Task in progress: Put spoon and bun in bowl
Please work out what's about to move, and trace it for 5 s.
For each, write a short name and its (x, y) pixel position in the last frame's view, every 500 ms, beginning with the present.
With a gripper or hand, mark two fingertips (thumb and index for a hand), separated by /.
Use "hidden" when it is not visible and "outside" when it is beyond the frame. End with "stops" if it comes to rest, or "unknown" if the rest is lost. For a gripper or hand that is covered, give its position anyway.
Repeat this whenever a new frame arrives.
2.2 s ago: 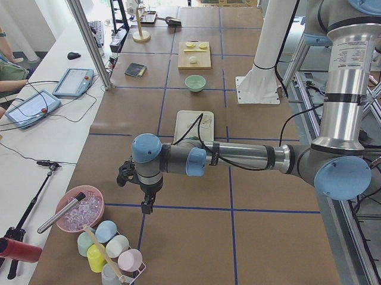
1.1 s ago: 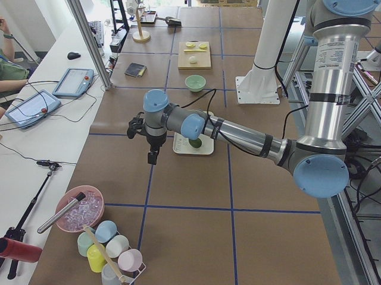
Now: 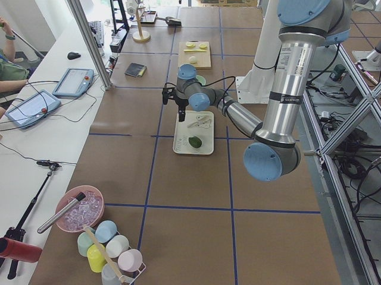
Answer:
white spoon: (199, 122) (199, 122) (199, 122) (199, 122) (199, 122) (199, 122) (199, 118) (197, 109) (191, 97) (184, 84) (183, 80)
person's hand with wristwatch: (4, 22)/(1, 20) (3, 24)/(1, 22) (4, 24)/(1, 22) (5, 23)/(2, 22) (15, 23)/(12, 23) (13, 24)/(10, 24) (6, 25)/(2, 24) (7, 23)/(2, 21) (8, 22)/(2, 19) stops
robot's left gripper: (180, 122)/(180, 108) (190, 122)/(188, 110) (192, 125)/(190, 114) (194, 127)/(193, 118) (194, 128)/(193, 119) (194, 126)/(193, 121) (194, 124)/(194, 122) (193, 113)/(192, 111) (181, 95)/(181, 93) (177, 85)/(176, 83) (179, 80)/(178, 78)
robot's right gripper: (181, 3)/outside (180, 7)/(181, 4) (178, 13)/(180, 9) (178, 17)/(180, 13) (177, 20)/(180, 16) (176, 21)/(179, 17) (177, 22)/(179, 18) (177, 26)/(180, 21) (180, 39)/(182, 34) (186, 51)/(188, 45) (191, 59)/(192, 52)

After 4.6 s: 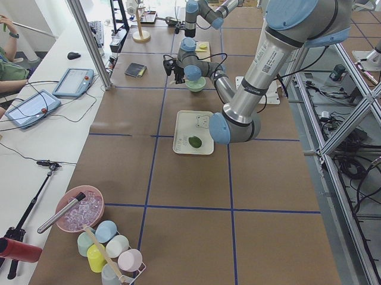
white spoon: (182, 81) (184, 79) (186, 78) (187, 77) (187, 77) (187, 78) (189, 79) (190, 81) (190, 82) stops
robot's left gripper: (177, 84)/(176, 82) (180, 79)/(179, 77) (181, 78)/(180, 76) (182, 78)/(181, 76) (182, 79)/(181, 76) (182, 79)/(181, 77) (182, 80)/(181, 78) (184, 80)/(183, 78) (185, 83)/(183, 77) (188, 82)/(185, 70) (177, 86)/(176, 74)
robot's right gripper: (188, 53)/(190, 47) (191, 60)/(192, 53) (191, 62)/(192, 56) (191, 62)/(192, 56) (193, 63)/(194, 57) (194, 63)/(194, 59) (194, 59)/(194, 58) (192, 57)/(192, 56) (192, 57)/(192, 56) (191, 60)/(191, 59) (194, 70)/(194, 69)

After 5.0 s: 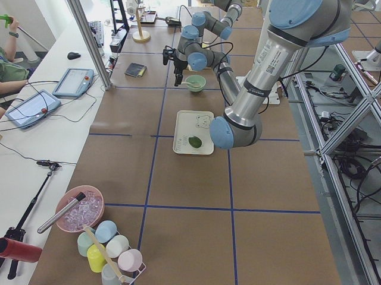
person's hand with wristwatch: (14, 20)/(10, 17) (16, 21)/(12, 18) (18, 22)/(14, 19) (20, 23)/(16, 21) (19, 21)/(16, 20) (19, 22)/(16, 20) (20, 22)/(16, 21) (23, 24)/(19, 23) (23, 24)/(19, 23) (16, 21)/(11, 18) (16, 21)/(11, 18)
robot's left gripper: (176, 86)/(175, 75) (165, 91)/(167, 80) (156, 98)/(160, 87) (153, 103)/(158, 92) (152, 105)/(157, 94) (147, 112)/(154, 102) (141, 135)/(150, 123) (141, 158)/(152, 144) (144, 187)/(156, 170) (151, 198)/(162, 179) (151, 198)/(162, 179)
robot's right gripper: (194, 70)/(195, 69) (196, 77)/(197, 77) (195, 80)/(197, 76) (195, 80)/(197, 73) (195, 80)/(197, 73) (195, 79)/(197, 73) (195, 69)/(197, 63) (190, 50)/(190, 44) (183, 32)/(182, 26) (182, 18)/(181, 13) (186, 8)/(184, 3)

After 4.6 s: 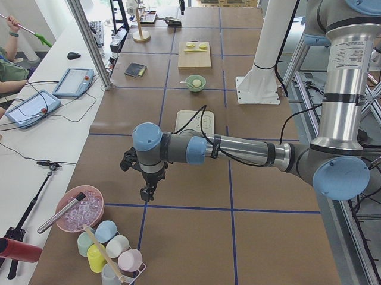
robot's left gripper: (151, 198)/(162, 179) (152, 199)/(163, 180) (154, 204)/(164, 184) (157, 207)/(166, 187) (160, 212)/(169, 192) stops
robot's right gripper: (183, 15)/(182, 10) (187, 6)/(185, 1) (189, 2)/outside stops

